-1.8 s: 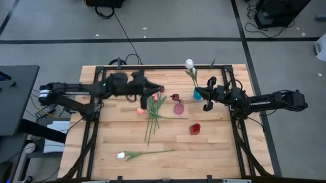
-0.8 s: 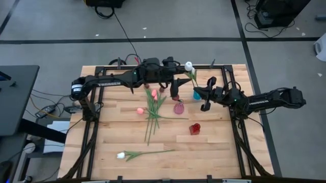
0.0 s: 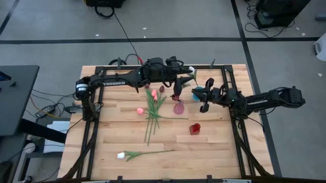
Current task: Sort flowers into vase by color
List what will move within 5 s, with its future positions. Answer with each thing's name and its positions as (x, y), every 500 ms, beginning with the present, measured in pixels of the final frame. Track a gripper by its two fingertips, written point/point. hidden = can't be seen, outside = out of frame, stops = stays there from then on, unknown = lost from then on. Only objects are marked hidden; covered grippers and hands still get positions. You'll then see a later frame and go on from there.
white tulip: (186, 84) (183, 98) (182, 104) stops
robot's left gripper: (192, 71)/(193, 77) (187, 71)/(188, 77) (162, 87)/(163, 93) (158, 80)/(159, 86) (164, 83)/(164, 88) (165, 85)/(164, 89) (166, 81)/(166, 86) (161, 83)/(161, 87) (156, 87)/(157, 92) stops
robot's right gripper: (192, 91)/(192, 89) (189, 95)/(190, 92) (187, 101)/(187, 99) (189, 102)/(189, 99) (191, 106)/(192, 103) (192, 109)/(193, 106) (192, 113)/(193, 111) (188, 113)/(189, 110) (190, 117)/(193, 113) (193, 111)/(196, 106) (193, 118)/(195, 115)

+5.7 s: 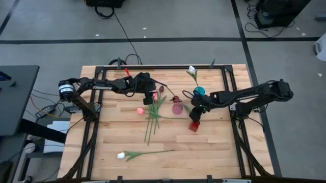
white tulip: (182, 105) (182, 104) (183, 104) (183, 104) (184, 104) (186, 104) (193, 104) (198, 106) (201, 107) stops
red glass vase: (194, 126) (194, 126) (194, 127) (191, 130) (188, 126) (186, 124) stops
robot's right gripper: (191, 113)/(193, 110) (194, 113)/(196, 109) (193, 119)/(194, 116) (188, 122)/(189, 119) (191, 114)/(193, 111) (193, 116)/(196, 111) (202, 116)/(204, 112) (215, 123)/(217, 119) (213, 124)/(216, 117) (203, 114)/(206, 109) (200, 110)/(203, 107)

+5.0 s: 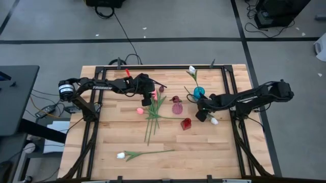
white tulip: (202, 108) (202, 100) (203, 92) (196, 85) (193, 83) (190, 83) (190, 84) (191, 77) (193, 68) (195, 66) (195, 64)
robot's left gripper: (154, 89)/(154, 94) (152, 83)/(153, 88) (155, 72)/(156, 77) (162, 67)/(162, 72) (171, 71)/(169, 74) (177, 70)/(175, 73) stops
robot's right gripper: (200, 110)/(203, 107) (204, 111)/(205, 111) (205, 96)/(205, 95) (197, 89)/(197, 89) (194, 86)/(194, 86) (190, 86)/(190, 86) (189, 87)/(190, 85) (202, 76)/(203, 70) (198, 75)/(199, 68) (183, 74)/(184, 66) (181, 69)/(182, 63)

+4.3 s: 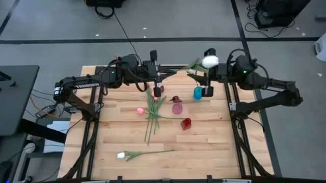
white tulip: (195, 67) (195, 65) (195, 64) (200, 74) (204, 78) (204, 81) (205, 87) (203, 90) stops
robot's left gripper: (176, 71)/(176, 71) (176, 70)/(176, 70) (174, 68)/(175, 70) (163, 72)/(163, 80) (157, 82)/(158, 88) (151, 92)/(153, 97) (147, 101)/(149, 105) (146, 110)/(148, 113) (155, 111)/(157, 115) (155, 105)/(158, 109) (159, 105)/(161, 109)
robot's right gripper: (188, 74)/(188, 67) (181, 70)/(182, 62) (181, 65)/(181, 64) (195, 77)/(195, 77) (202, 80)/(202, 79) (200, 80)/(200, 80) (202, 88)/(204, 85) (208, 94)/(210, 92) (207, 103)/(208, 101) stops

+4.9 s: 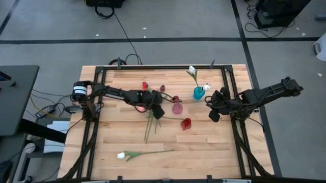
dark red tulip: (159, 106) (160, 98) (162, 90) (165, 82) (175, 76) (185, 69) (192, 78) (194, 82) (195, 83) (195, 83) (201, 87)
dark red tulip: (152, 103) (149, 98) (147, 93) (144, 89) (140, 91) (135, 93) stops
robot's left gripper: (158, 104)/(161, 108) (158, 107)/(160, 111) (158, 107)/(158, 107) (161, 86)/(161, 86) (168, 80)/(168, 80) (179, 75)/(179, 75) (187, 81)/(187, 81) (187, 86)/(187, 86) (186, 87)/(186, 87) (186, 86)/(186, 88) (178, 76)/(177, 85)
robot's right gripper: (207, 105)/(208, 102) (206, 105)/(207, 102) (205, 109)/(206, 106) (205, 109)/(206, 106) (200, 108)/(200, 104) (196, 94)/(197, 89) (197, 86)/(199, 80) (198, 86)/(200, 76) (195, 82)/(197, 74) (196, 78)/(196, 77) (201, 78)/(201, 78)

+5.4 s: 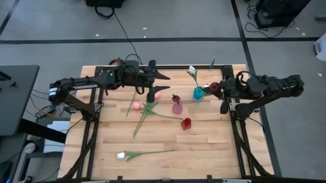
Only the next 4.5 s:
dark red tulip: (207, 92) (204, 97) (195, 98) (190, 97) (187, 98) (185, 99) (185, 102) stops
robot's left gripper: (170, 79)/(170, 87) (161, 82)/(162, 89) (158, 89)/(159, 95) (155, 92)/(156, 98) (152, 95)/(154, 101) (145, 94)/(147, 99) (138, 92)/(141, 96) (139, 90)/(142, 94) (137, 91)/(140, 96) (134, 89)/(138, 92)
robot's right gripper: (204, 89)/(204, 89) (201, 99)/(201, 98) (191, 95)/(191, 94) (188, 93)/(188, 93) (185, 94)/(185, 93) (182, 96)/(182, 94) (184, 102)/(185, 93) (179, 102)/(181, 90) (187, 104)/(188, 90) (202, 97)/(204, 82)

